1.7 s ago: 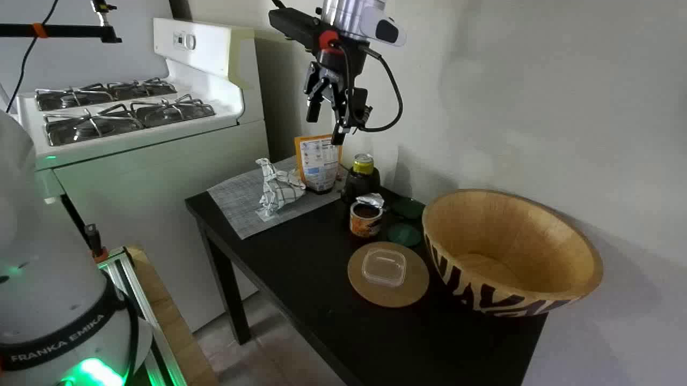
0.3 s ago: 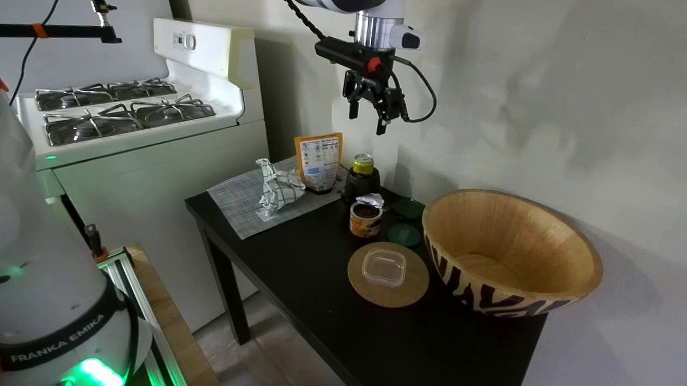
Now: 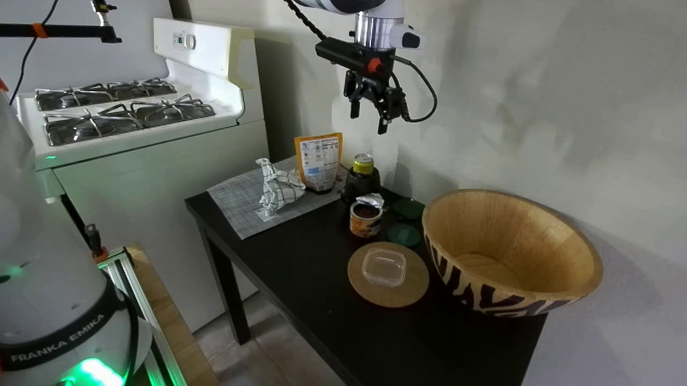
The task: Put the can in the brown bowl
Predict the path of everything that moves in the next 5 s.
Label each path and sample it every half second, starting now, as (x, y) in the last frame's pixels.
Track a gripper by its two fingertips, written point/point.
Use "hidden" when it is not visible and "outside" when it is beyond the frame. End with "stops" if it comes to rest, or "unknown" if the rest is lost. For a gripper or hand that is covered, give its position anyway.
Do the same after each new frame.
yellow and blue can: (363, 180) (363, 180) (363, 180) (363, 180) (363, 180) (363, 180) (363, 180) (362, 179) (362, 175) (362, 157) (365, 140)
gripper: (382, 133)/(356, 119) (377, 147)/(352, 134) (370, 151)/(345, 140) (373, 160)/(350, 149) (376, 161)/(353, 150) (376, 163)/(354, 152) (373, 167)/(355, 156) (371, 167)/(357, 158) (371, 164)/(357, 156) (375, 145)/(360, 137) (374, 124)/(358, 116)

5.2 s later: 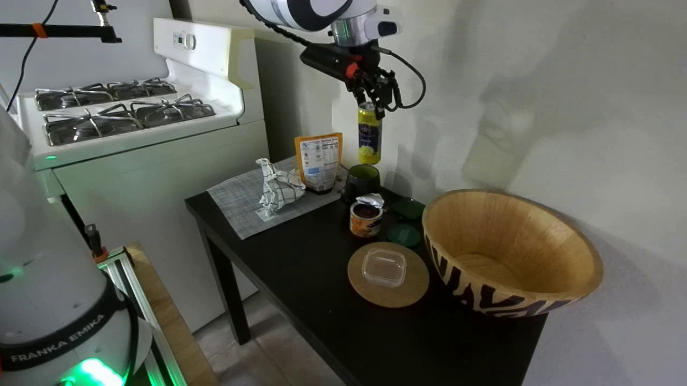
yellow and blue can: (369, 133) (412, 148) (452, 166) (481, 185) (481, 206) (491, 228) (497, 240) (496, 246) (496, 252) stops
gripper: (381, 118)/(365, 110) (433, 131)/(416, 118) (477, 146)/(461, 127) (500, 179)/(488, 159) (497, 191)/(486, 171) (506, 222)/(495, 201) (520, 234)/(509, 214) (515, 245)/(506, 225) (513, 247)/(504, 227) (509, 247)/(501, 227) (514, 249)/(502, 218)

